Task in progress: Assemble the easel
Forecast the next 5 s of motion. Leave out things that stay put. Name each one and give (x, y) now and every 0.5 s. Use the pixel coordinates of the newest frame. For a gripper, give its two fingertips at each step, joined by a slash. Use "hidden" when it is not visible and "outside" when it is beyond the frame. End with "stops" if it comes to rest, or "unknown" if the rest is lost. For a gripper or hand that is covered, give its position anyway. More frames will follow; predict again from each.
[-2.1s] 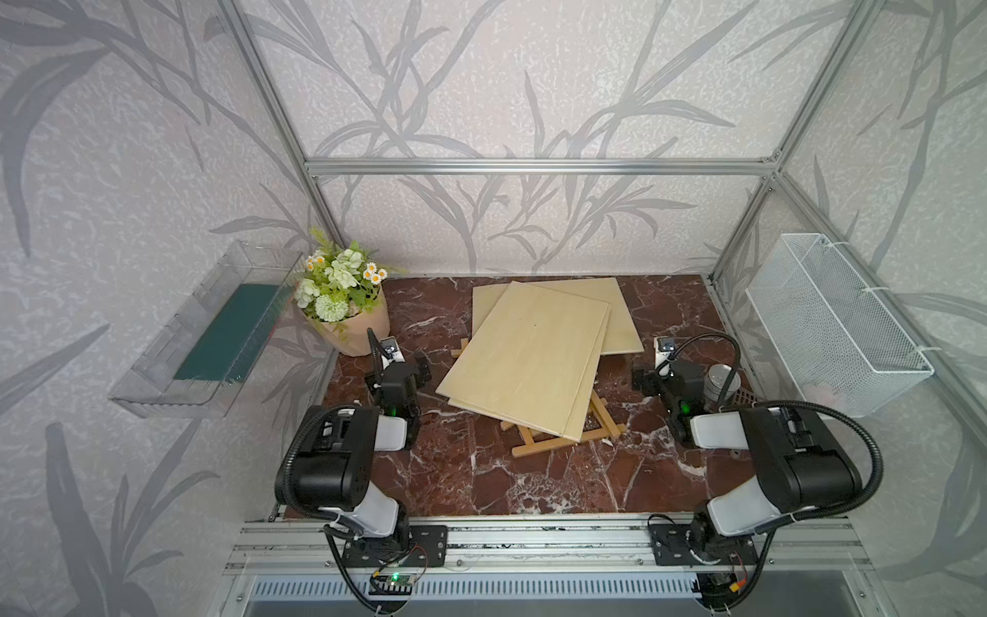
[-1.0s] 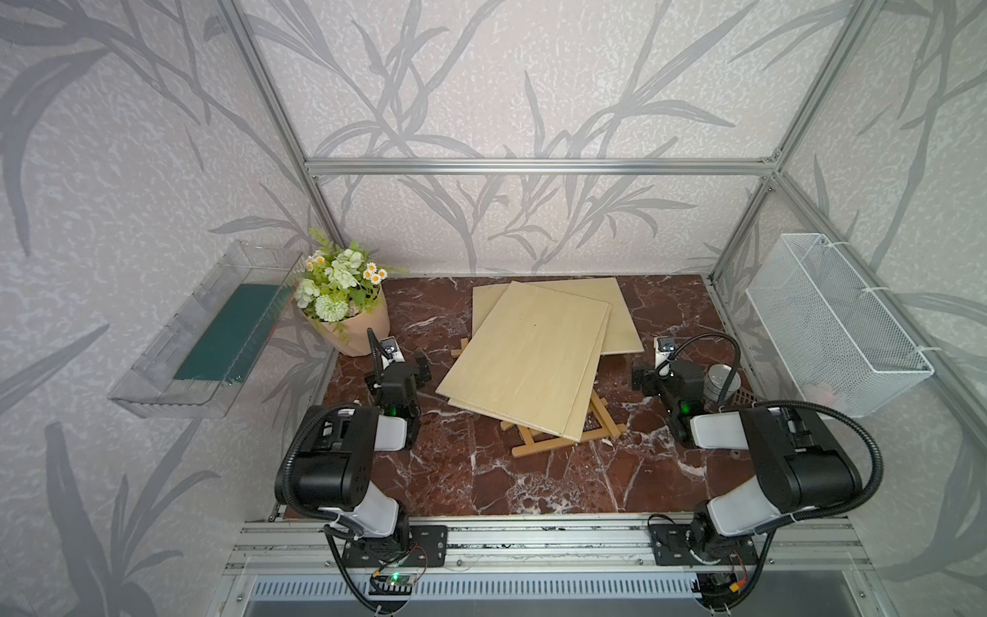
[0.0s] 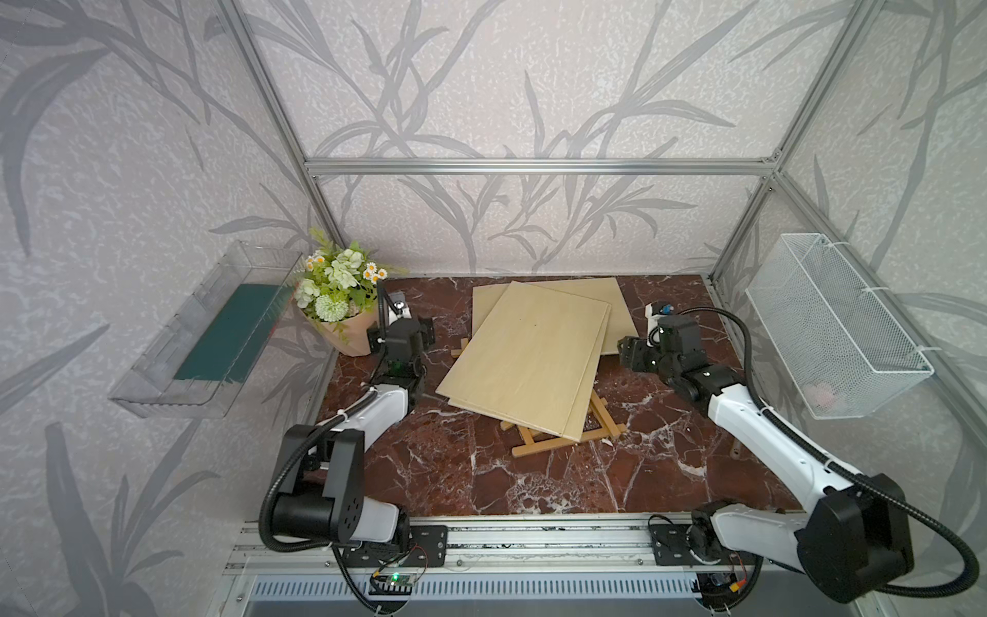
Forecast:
light plywood board: (529, 353) (529, 353) (528, 353) (524, 350) (520, 348) (510, 339) (507, 332) (512, 325) (514, 325) (512, 324) (502, 312)
left gripper: (429, 319)/(381, 321) (453, 302)/(431, 296) (470, 332)/(464, 317) (470, 335)/(466, 323) (470, 338)/(467, 328) (473, 339)/(470, 331) (471, 333)/(469, 326) (470, 325)/(469, 319) (478, 325)/(477, 319) (477, 332)/(476, 327) (471, 329)/(470, 322)
right gripper: (620, 346)/(635, 335) (593, 355)/(606, 336) (570, 362)/(583, 342) (566, 359)/(577, 339) (561, 356)/(571, 336) (551, 347)/(561, 328) (545, 344)/(556, 325) (544, 344)/(555, 325) (538, 339)/(547, 324) (546, 352)/(555, 336) (580, 388)/(584, 368)

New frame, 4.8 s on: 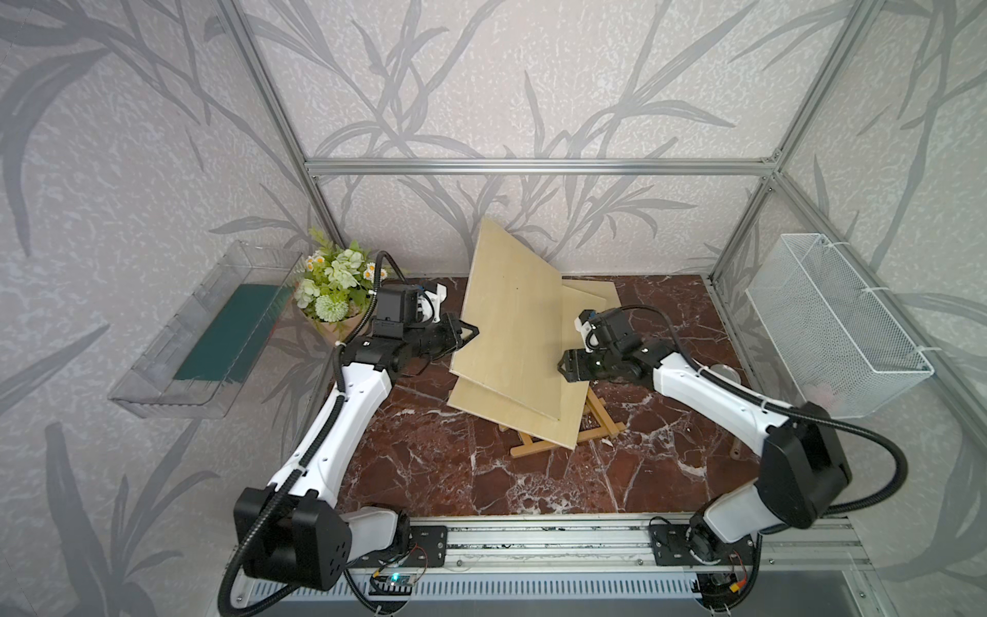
light plywood board: (510, 321) (489, 299) (492, 299) (510, 302) (507, 301) (494, 294) (480, 292) (443, 292) (458, 271) (470, 247) (460, 225)
light plywood board: (534, 362) (535, 358) (535, 358) (546, 361) (541, 358) (526, 350) (523, 346) (524, 346) (535, 342) stops
small wooden easel: (552, 410) (552, 410) (552, 410) (572, 404) (611, 407) (650, 403) (601, 344) (552, 332) (551, 389) (560, 421) (549, 423)
left gripper: (478, 333)/(477, 327) (460, 322)/(460, 315) (464, 322)/(463, 315) (481, 319)/(480, 313) (480, 318)/(478, 312) (469, 311)/(467, 303) (460, 310)/(458, 302) (432, 324)/(429, 312) (435, 315)/(433, 302) (441, 301)/(441, 288) (430, 293)/(432, 281)
right gripper: (560, 369)/(568, 352) (609, 418)/(608, 393) (595, 420)/(594, 404) (595, 420)/(594, 406) (632, 423)/(629, 410) (666, 423)/(663, 410) (642, 379)/(642, 366) (585, 356)/(585, 349) (580, 407)/(581, 400) (586, 446)/(588, 438) (572, 441)/(574, 432)

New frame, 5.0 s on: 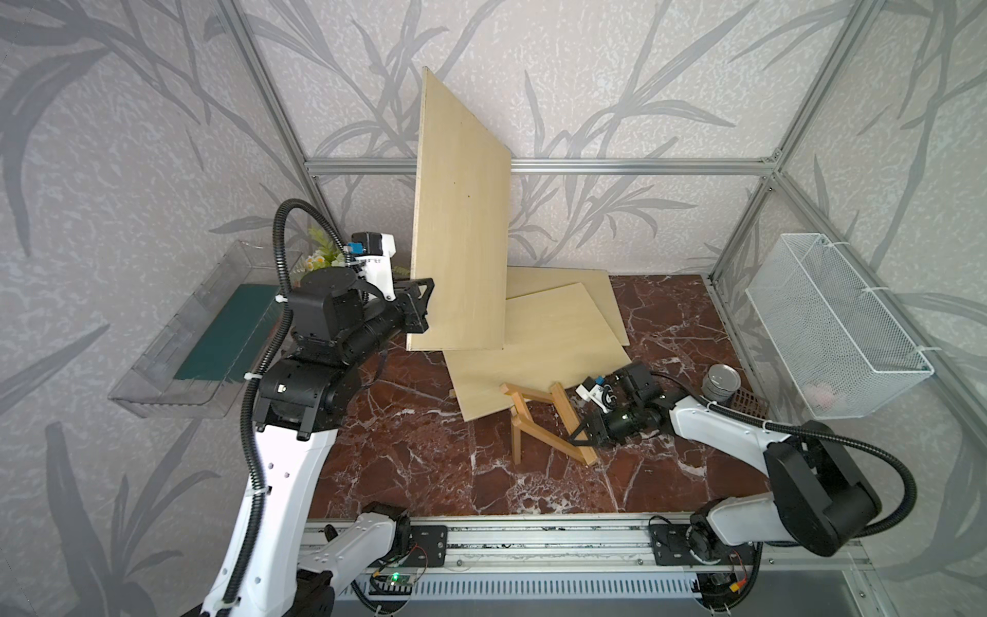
light plywood board: (460, 225) (466, 235) (464, 252) (426, 236) (426, 254) (397, 249) (358, 236) (332, 219) (361, 239) (402, 278) (414, 287)
light plywood board: (535, 347) (535, 347) (532, 342) (535, 327) (534, 315) stops
small wooden easel: (549, 423) (547, 417) (533, 411) (514, 399) (493, 393) (477, 386) (462, 379) (448, 375) (443, 375) (447, 378) (459, 384)
folded wooden easel frame: hidden hidden (501, 362) (499, 356) (497, 345) (496, 339) stops
left gripper: (430, 293)/(432, 281) (439, 294)/(440, 282) (443, 307)/(441, 295) (413, 315)/(409, 299) (411, 329)/(407, 314) (392, 328)/(386, 313) (367, 324)/(358, 307) (345, 318)/(337, 302) (361, 321)/(355, 307) (390, 330)/(384, 317) (398, 335)/(393, 323)
right gripper: (572, 441)/(574, 432) (575, 440)/(577, 431) (563, 434)/(564, 425) (543, 418)/(545, 409) (524, 409)/(525, 400) (508, 403)/(509, 393) (493, 398)/(493, 388) (481, 393)/(481, 382) (478, 390)/(478, 379) (483, 394)/(482, 383) (492, 405)/(489, 393)

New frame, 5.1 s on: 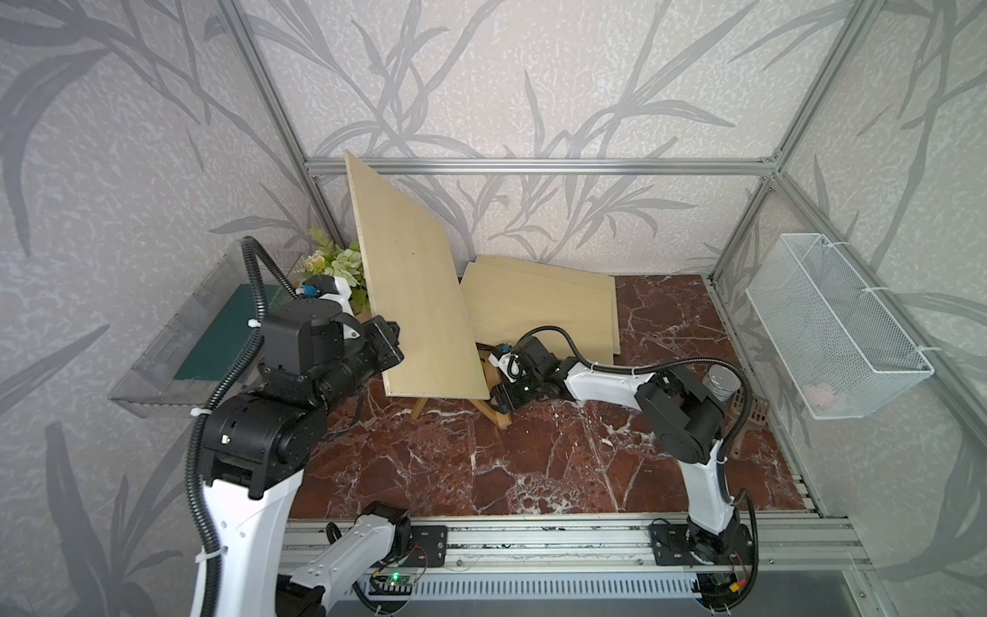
light plywood board: (416, 288) (429, 300) (440, 302) (414, 325) (429, 370) (425, 394) (419, 403) (419, 408) (424, 424) (418, 407) (415, 393)
small wooden easel: (461, 386) (464, 387) (461, 389) (448, 393) (447, 396) (447, 396) (447, 396) (447, 396) (447, 396) (436, 389) (427, 386)
left gripper: (399, 336)/(395, 324) (408, 339)/(405, 327) (414, 344)/(411, 333) (396, 367)/(392, 355) (405, 400)/(402, 389) (397, 425)/(394, 415) (389, 440)/(386, 429) (387, 447)/(384, 438) (395, 455)/(393, 444) (393, 433)/(390, 423) (395, 420)/(390, 407)
right gripper: (493, 407)/(490, 395) (520, 400)/(514, 388) (516, 415)/(508, 400) (504, 414)/(494, 402) (536, 400)/(527, 391) (540, 400)/(531, 390) (541, 400)/(532, 390) (542, 400)/(533, 391) (543, 401)/(534, 392) (543, 401)/(534, 392) (532, 395)/(523, 386)

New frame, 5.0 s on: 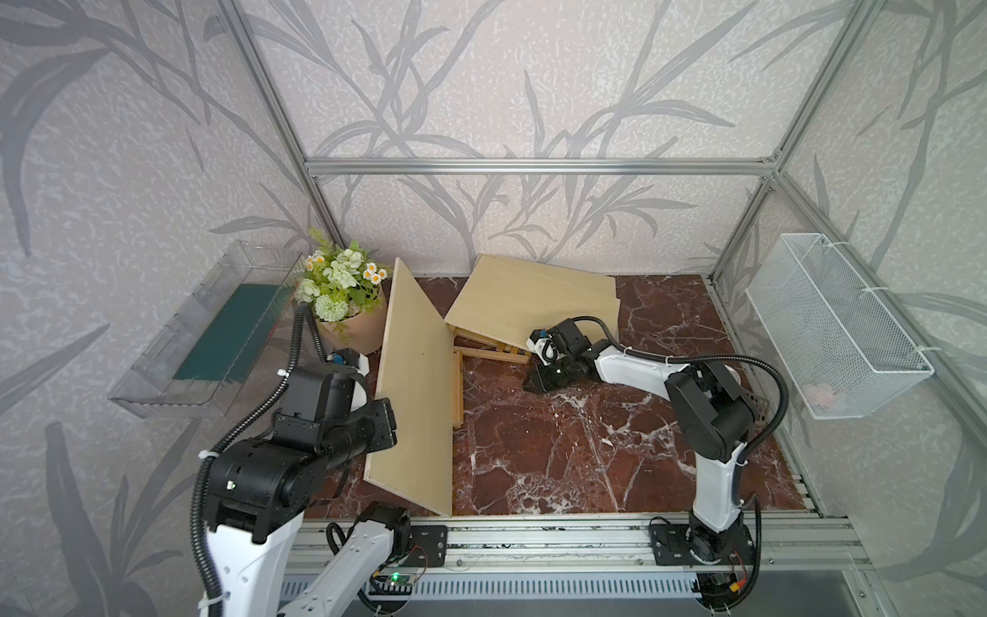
light plywood board: (415, 393) (405, 360) (407, 349) stops
left gripper: (395, 420)/(390, 407) (401, 391)/(396, 378) (404, 382)/(399, 370) (402, 373)/(397, 361) (400, 368)/(392, 349) (412, 364)/(401, 332) (438, 336)/(429, 301) (477, 338)/(478, 302) (383, 347)/(365, 300) (369, 357)/(349, 317) (373, 361)/(354, 318)
right gripper: (532, 395)/(523, 386) (532, 396)/(523, 387) (533, 398)/(524, 388) (535, 399)/(526, 389) (534, 399)/(525, 390) (532, 395)/(522, 385) (531, 386)/(522, 376) (514, 385)/(503, 375) (463, 400)/(455, 394) (454, 401)/(446, 395) (449, 401)/(441, 395)

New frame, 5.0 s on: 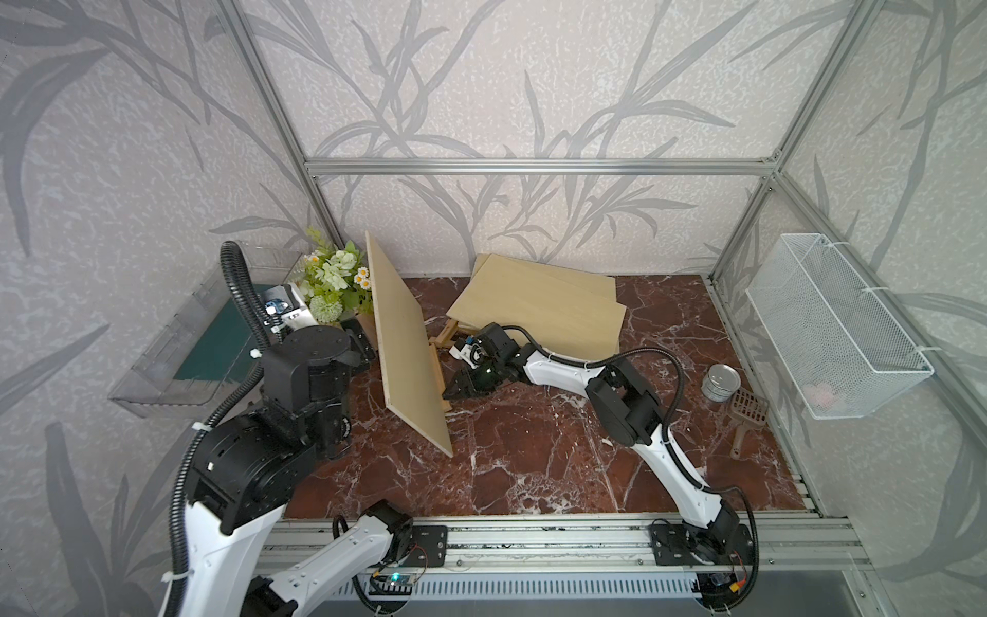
light plywood board: (409, 347) (407, 347) (404, 347) (411, 344) (428, 339) (441, 335) (441, 335) (446, 335) stops
small wooden easel: (415, 375) (415, 375) (414, 375) (421, 373) (434, 367) (443, 361) stops
left gripper: (373, 361)/(355, 318) (379, 364)/(364, 322) (383, 365)/(369, 325) (395, 364)/(383, 325) (409, 364)/(400, 324) (415, 375)/(408, 337) (417, 395)/(410, 360) (429, 401)/(424, 367) (431, 400)/(430, 370) (441, 390)/(442, 362) (444, 383)/(446, 355)
right gripper: (449, 401)/(441, 395) (445, 398)/(438, 392) (444, 398)/(437, 392) (454, 394)/(446, 388) (466, 388)/(458, 381) (472, 386)/(464, 378) (472, 386)/(464, 378) (475, 384)/(467, 376) stops

